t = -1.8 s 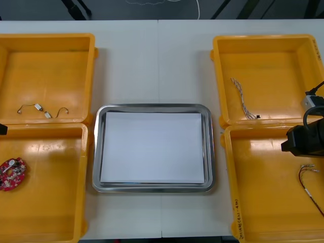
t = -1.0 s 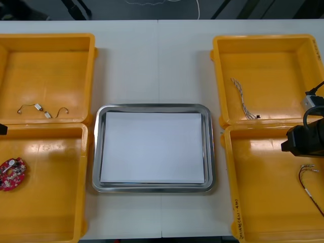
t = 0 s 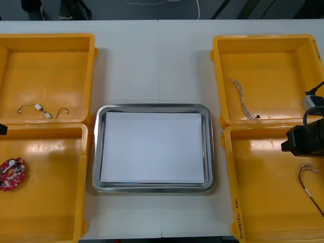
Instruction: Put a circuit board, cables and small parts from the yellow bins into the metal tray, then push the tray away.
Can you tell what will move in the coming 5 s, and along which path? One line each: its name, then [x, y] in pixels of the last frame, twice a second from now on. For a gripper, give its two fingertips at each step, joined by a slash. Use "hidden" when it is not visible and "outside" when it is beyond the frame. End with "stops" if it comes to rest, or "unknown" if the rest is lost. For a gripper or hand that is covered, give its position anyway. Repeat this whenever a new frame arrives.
robot's left gripper: [9, 131]/outside [9, 131]/outside [9, 131]/outside [9, 131]/outside [9, 131]/outside [9, 131]/outside [8, 134]/outside [5, 129]/outside outside outside outside
robot's right gripper: [279, 149]/[297, 150] [279, 149]/[297, 150] [279, 149]/[297, 150] [279, 149]/[297, 150] [279, 149]/[297, 150] [279, 149]/[297, 150] [279, 149]/[297, 150] [279, 149]/[297, 150] [279, 149]/[297, 150] [288, 160]/[306, 161] [294, 171]/[313, 171]

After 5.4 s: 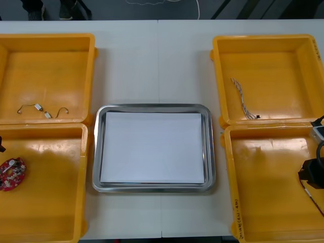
round red circuit board: [10, 174] [10, 174] [10, 174] [10, 174] [10, 174] [10, 174] [9, 175] [6, 176] [3, 174] [15, 182] [28, 189]
robot's left gripper: [6, 149]/outside [12, 153]/outside [15, 151]/outside [21, 153]/[5, 164] [22, 155]/[7, 165] [23, 156]/[8, 165] [21, 161]/[12, 167] [19, 162]/[14, 166] [15, 159]/[9, 162] [31, 171]/[26, 173] [46, 179]/[40, 179]
robot's right gripper: [296, 176]/[313, 173] [298, 182]/[315, 179] [302, 184]/[318, 180] [300, 183]/[316, 179] [293, 187]/[308, 183] [291, 193]/[306, 189] [290, 194]/[305, 190] [292, 193]/[306, 189] [299, 191]/[299, 191] [299, 193]/[299, 193] [304, 187]/[304, 187]

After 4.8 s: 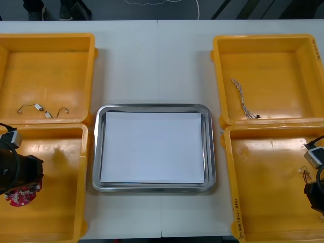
round red circuit board: [23, 189] [34, 189] [37, 187] stops
multicoloured cable harness: [315, 195] [306, 186] [290, 179] [265, 175] [252, 169] [248, 164] [248, 161] stops
robot's left gripper: [40, 177]/[34, 178] [52, 180]/[46, 181] [53, 178]/[48, 178] [57, 176]/[42, 177] [43, 172]/[25, 175] [35, 168]/[16, 172] [36, 166]/[18, 171] [44, 169]/[27, 174] [45, 170]/[29, 174] [44, 171]/[30, 174] [39, 173]/[36, 174]
robot's right gripper: [305, 192]/[305, 191] [296, 181]/[296, 180] [280, 169]/[280, 169] [256, 165]/[256, 165] [243, 157]/[243, 157] [240, 152]/[240, 152] stops

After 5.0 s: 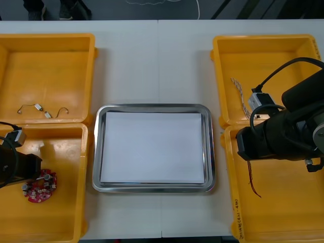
round red circuit board: [39, 186] [36, 182] [19, 173] [9, 157] [26, 134] [60, 131] [81, 139] [102, 148] [119, 156] [121, 159] [124, 162]
robot's left gripper: [39, 173]/[36, 174] [37, 169]/[34, 169] [12, 160]/[9, 161] [1, 141]/outside [21, 122]/[18, 123] [61, 120]/[58, 121] [91, 125]/[88, 126] [109, 129]/[106, 130] [114, 146]/[111, 147] [112, 156]/[109, 156] [118, 152]/[115, 153]

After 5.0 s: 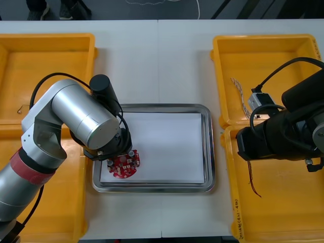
multicoloured cable harness: [248, 160] [248, 160] [249, 160] [249, 160] [244, 155] [234, 146] [212, 142] [188, 149] [176, 156] [174, 160] [173, 164]
robot's left gripper: [118, 152]/[115, 153] [126, 152]/[109, 155] [125, 153]/[108, 156] [127, 143]/[110, 146] [129, 125]/[111, 128] [86, 98]/[67, 102] [38, 90]/[17, 97] [14, 81]/outside [4, 80]/outside [11, 79]/outside [25, 84]/[8, 90]
robot's right gripper: [242, 151]/[242, 151] [242, 151]/[242, 151] [242, 151]/[242, 151] [242, 150]/[242, 150] [239, 149]/[240, 149] [228, 140]/[228, 140] [201, 140]/[201, 140] [175, 149]/[175, 149] [167, 158]/[167, 158] [163, 165]/[163, 164] [162, 171]/[162, 170]

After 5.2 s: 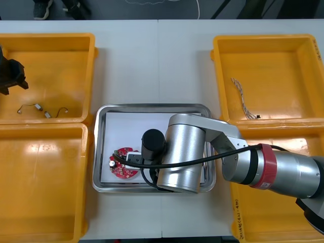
small silver part with wire: [31, 108] [31, 108] [31, 108] [31, 108] [32, 108] [31, 107] [23, 100] [11, 91] [3, 87] [3, 83] [3, 82]
robot's left gripper: [30, 87]/[13, 92] [41, 96]/[25, 101] [48, 93]/[33, 98] [48, 100]/[33, 105] [50, 104]/[35, 109] [43, 105]/[40, 106] [32, 98]/[29, 99] [20, 86]/[17, 87] [12, 84]/[8, 85] [10, 78]/[6, 79] [18, 76]/[14, 77]
robot's right gripper: [162, 171]/[162, 170] [160, 180]/[162, 164] [155, 178]/[157, 162] [165, 161]/[169, 146] [187, 124]/[197, 111] [202, 104]/[215, 95] [225, 91]/[240, 86] [246, 89]/[262, 85] [246, 88]/[261, 85] [243, 98]/[257, 95] [242, 97]/[255, 94]

